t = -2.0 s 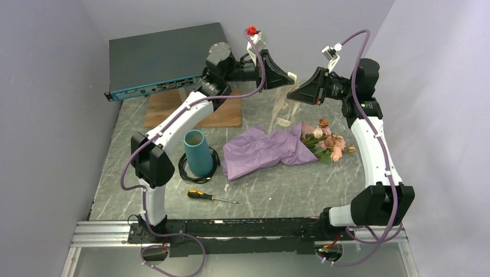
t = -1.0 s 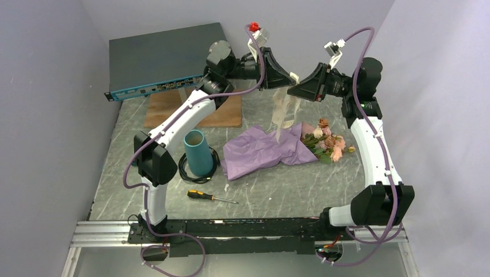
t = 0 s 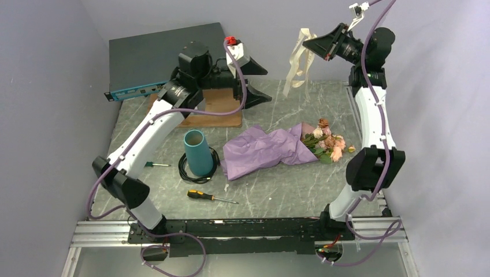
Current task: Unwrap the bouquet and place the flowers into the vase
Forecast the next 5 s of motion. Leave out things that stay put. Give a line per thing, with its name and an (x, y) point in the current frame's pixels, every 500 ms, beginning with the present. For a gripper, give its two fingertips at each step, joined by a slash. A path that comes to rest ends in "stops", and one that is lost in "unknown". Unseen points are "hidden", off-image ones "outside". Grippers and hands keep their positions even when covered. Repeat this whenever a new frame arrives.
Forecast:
cream ribbon: (299, 61) (285, 63) (273, 82) (281, 91) (288, 92) stops
robot's left gripper: (267, 73)/(271, 97) (250, 75)/(257, 102) (240, 88)/(247, 112) (251, 93)/(255, 115) (273, 115)/(276, 131) (261, 122)/(267, 130) (255, 121)/(262, 134) (254, 131)/(258, 139) (254, 126)/(263, 139) (264, 116)/(272, 131) (258, 108)/(267, 122)
robot's right gripper: (304, 42)/(304, 42) (284, 42)/(284, 42) (277, 68)/(277, 68) (287, 83)/(298, 83) (301, 97)/(314, 95) (300, 106)/(312, 104) (298, 109)/(309, 108) (299, 109)/(309, 108) (296, 111)/(304, 111) (280, 127)/(284, 128) (280, 142)/(281, 143)

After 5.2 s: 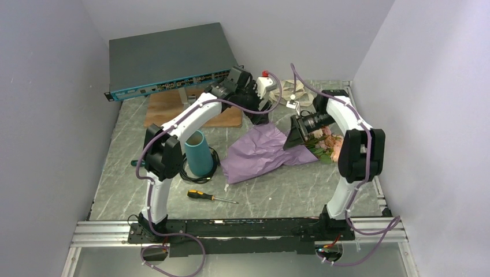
purple and pink wrapping paper: (265, 153) (266, 158) (268, 160) (269, 167) (272, 174) (278, 157) (279, 151) (279, 154) (278, 157) stops
robot's left gripper: (259, 108)/(268, 122) (257, 103)/(268, 115) (262, 150)/(268, 163) (269, 168)/(267, 186) (262, 166)/(258, 184) (263, 146)/(261, 164) (263, 143)/(260, 162) (258, 153)/(253, 172) (259, 158)/(255, 170) (274, 168)/(272, 173) (287, 160)/(282, 173)
robot's right gripper: (283, 149)/(284, 148) (288, 167)/(289, 163) (295, 130)/(298, 125) (290, 141)/(295, 139) (292, 155)/(298, 152) (297, 146)/(303, 143) (299, 142)/(307, 139) (311, 147)/(314, 145) (310, 162)/(315, 161) (308, 166)/(315, 164) (307, 166)/(315, 164)

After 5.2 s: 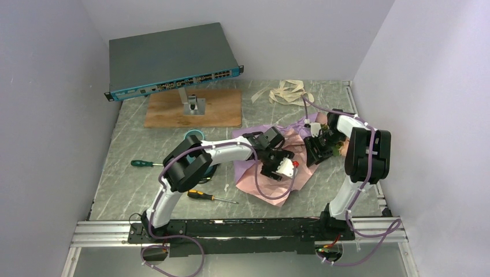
purple and pink wrapping paper: (276, 158) (276, 159) (276, 160) (276, 161) (276, 155) (276, 143) (274, 140) (272, 141) (272, 145) stops
robot's left gripper: (285, 164)/(277, 178) (259, 182)/(248, 196) (256, 179)/(247, 194) (255, 179)/(246, 194) (255, 180)/(246, 195) (256, 182)/(247, 197) (256, 183)/(248, 198) (256, 184)/(248, 198) (260, 178)/(253, 195) (271, 152)/(268, 169) (270, 133)/(268, 148)
robot's right gripper: (308, 166)/(315, 163) (305, 159)/(313, 157) (304, 152)/(313, 140) (293, 156)/(299, 142) (293, 136)/(293, 136) (285, 95)/(285, 95) (273, 87)/(273, 87) (269, 91)/(269, 91) (266, 95)/(277, 88) (280, 90)/(292, 84) (282, 124)/(291, 120)

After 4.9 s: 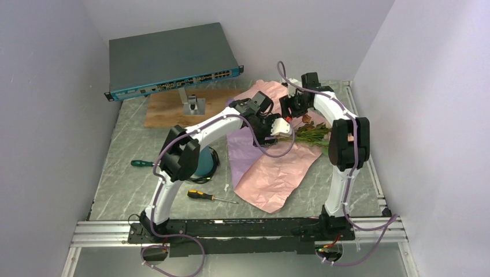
purple and pink wrapping paper: (274, 145) (278, 145) (281, 144) (283, 145) stops
bunch of flowers: (319, 138) (322, 139) (325, 140) (327, 142) (327, 145) stops
robot's left gripper: (270, 132)/(268, 147) (276, 130)/(272, 144) (275, 138)/(273, 144) (281, 162)/(280, 166) (278, 151)/(275, 163) (281, 137)/(277, 154) (268, 128)/(266, 146) (255, 138)/(251, 154) (238, 156)/(233, 171) (230, 159)/(225, 174) (220, 158)/(215, 174)
robot's right gripper: (282, 121)/(291, 117) (287, 132)/(295, 128) (297, 132)/(304, 128) (287, 130)/(293, 125) (287, 127)/(294, 120) (294, 133)/(302, 128) (281, 145)/(290, 144) (271, 150)/(275, 150) (277, 142)/(282, 143) (280, 141)/(285, 142) (281, 141)/(286, 141)

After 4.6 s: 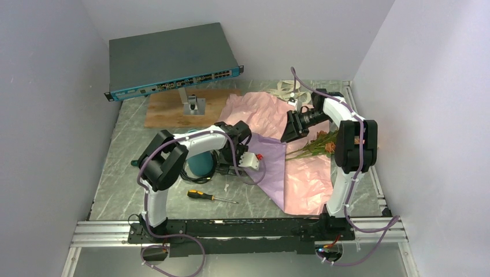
purple and pink wrapping paper: (283, 149) (283, 149) (283, 149) (283, 149) (282, 149) (280, 149) (279, 149) (279, 149) (279, 149) (277, 150) (272, 153)
teal vase: (198, 153) (193, 153) (180, 153) (168, 152) stops
coiled black cable: (198, 165) (194, 165) (182, 164) (170, 163) stops
robot's left gripper: (227, 158)/(222, 174) (216, 158)/(211, 174) (203, 157)/(198, 172) (192, 156)/(187, 172) (196, 153)/(192, 169) (216, 129)/(218, 147) (216, 103)/(225, 118) (221, 121)/(228, 134) (228, 142)/(231, 149) (226, 150)/(226, 150) (211, 170)/(211, 170)
robot's right gripper: (281, 141)/(286, 141) (281, 141)/(286, 142) (284, 145)/(291, 145) (285, 147)/(293, 147) (277, 149)/(278, 149) (258, 147)/(259, 146) (241, 158)/(241, 155) (233, 161)/(233, 158) (233, 161)/(233, 157) (237, 162)/(237, 159) (238, 156)/(240, 153)

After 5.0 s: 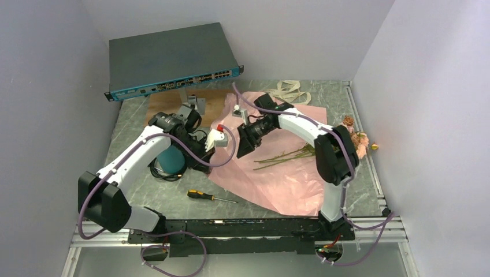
bunch of flowers: (325, 147) (325, 147) (325, 147) (325, 147) (325, 147) (325, 147) (325, 147) (321, 146) (320, 145) (319, 145) (312, 142)
robot's left gripper: (210, 172)/(210, 172) (210, 152)/(211, 168) (221, 162)/(221, 177) (215, 169)/(215, 184) (215, 172)/(214, 191) (215, 170)/(214, 188) (212, 171)/(212, 188) (212, 172)/(212, 189) (214, 170)/(213, 188) stops
robot's right gripper: (237, 157)/(239, 154) (227, 171)/(230, 167) (240, 164)/(244, 159) (280, 148)/(285, 145) (321, 139)/(330, 138) (332, 139)/(340, 138) (330, 138)/(341, 138) (316, 139)/(316, 139) (311, 130)/(319, 130) (320, 139)/(334, 141) (313, 135)/(313, 135)

